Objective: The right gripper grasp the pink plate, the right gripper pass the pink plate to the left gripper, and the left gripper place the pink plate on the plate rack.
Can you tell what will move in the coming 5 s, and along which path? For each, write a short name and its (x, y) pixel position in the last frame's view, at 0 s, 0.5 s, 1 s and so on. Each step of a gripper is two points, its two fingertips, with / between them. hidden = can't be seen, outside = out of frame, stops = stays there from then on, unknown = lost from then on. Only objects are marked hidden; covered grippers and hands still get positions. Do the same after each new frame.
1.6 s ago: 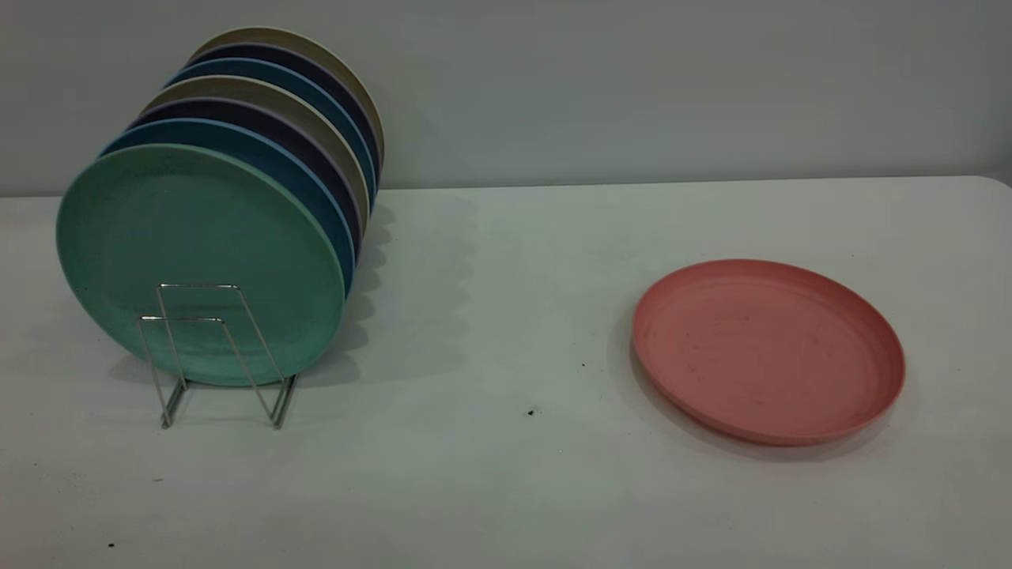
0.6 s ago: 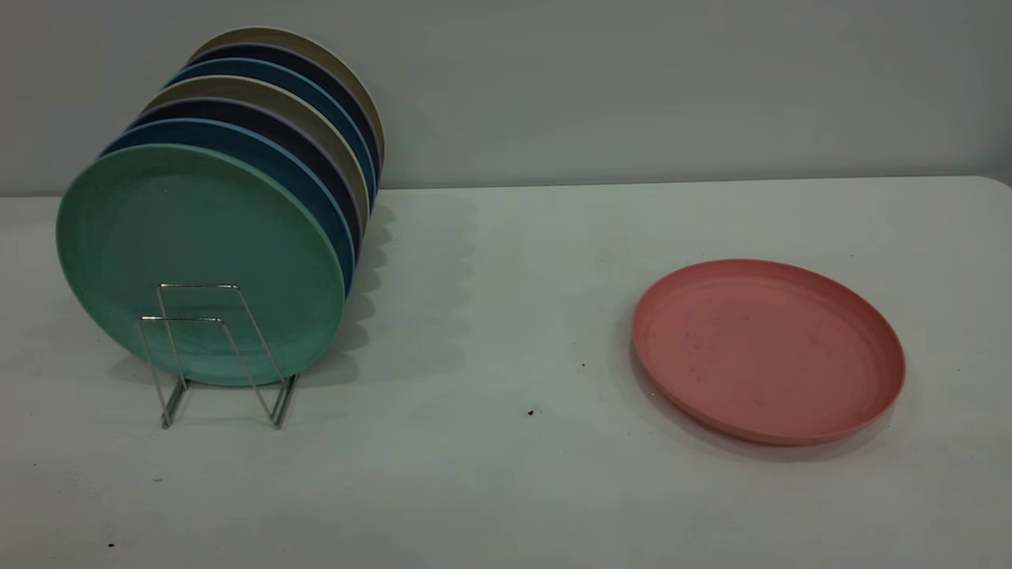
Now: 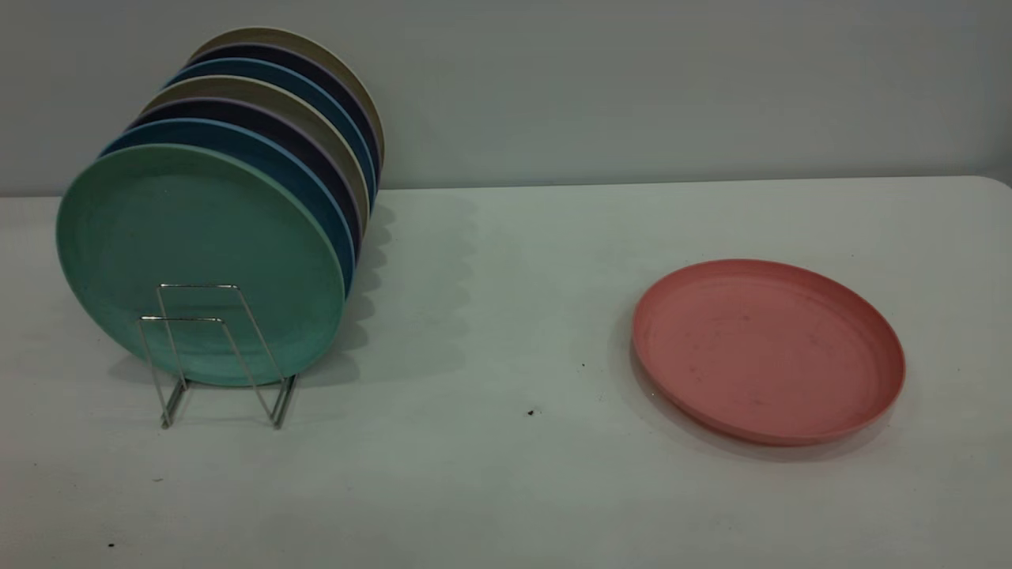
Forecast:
pink plate: (769, 351) (769, 351) (769, 351) (769, 351) (769, 351) (769, 351) (750, 351) (697, 318) (643, 284) (629, 269) (567, 246)
robot's left gripper: outside outside outside (152, 86)/(206, 75) (404, 176)/(456, 175) (488, 219)/(541, 226) (488, 201)/(541, 208) (488, 196)/(542, 202) (510, 225)/(565, 218) (536, 228)/(547, 226) (501, 180)/(506, 181)
robot's right gripper: outside outside outside (938, 298)/outside (903, 295)/(953, 324) (869, 354)/(914, 382) (860, 364)/(869, 370) (805, 335)/(806, 336) (750, 310)/(751, 311) (747, 301)/(748, 302) (783, 163)/(796, 205)

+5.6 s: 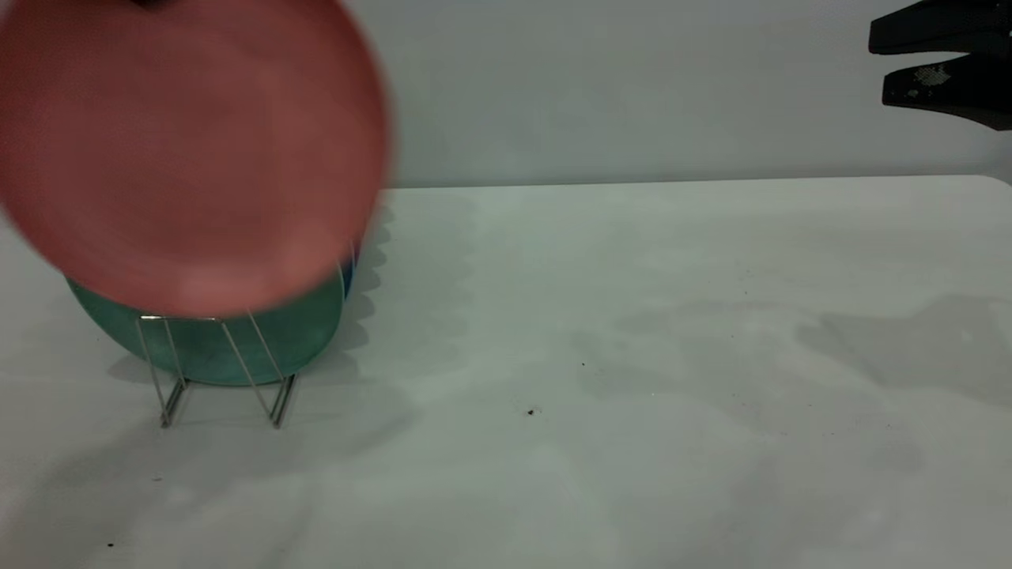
pink plate: (188, 128) (82, 123) (146, 139) (152, 182) (162, 222) (172, 262) (180, 296) stops
robot's left gripper: outside outside (164, 2)/(162, 9) (170, 59)/(167, 66) (170, 64)/(167, 73) (167, 61)/(159, 110) outside/(70, 56) outside outside outside outside
robot's right gripper: (873, 40)/(884, 88) (873, 40)/(884, 89) (873, 41)/(884, 89) (873, 41)/(884, 90) (873, 42)/(884, 91) (873, 42)/(884, 91) (873, 42)/(884, 92) outside outside outside outside

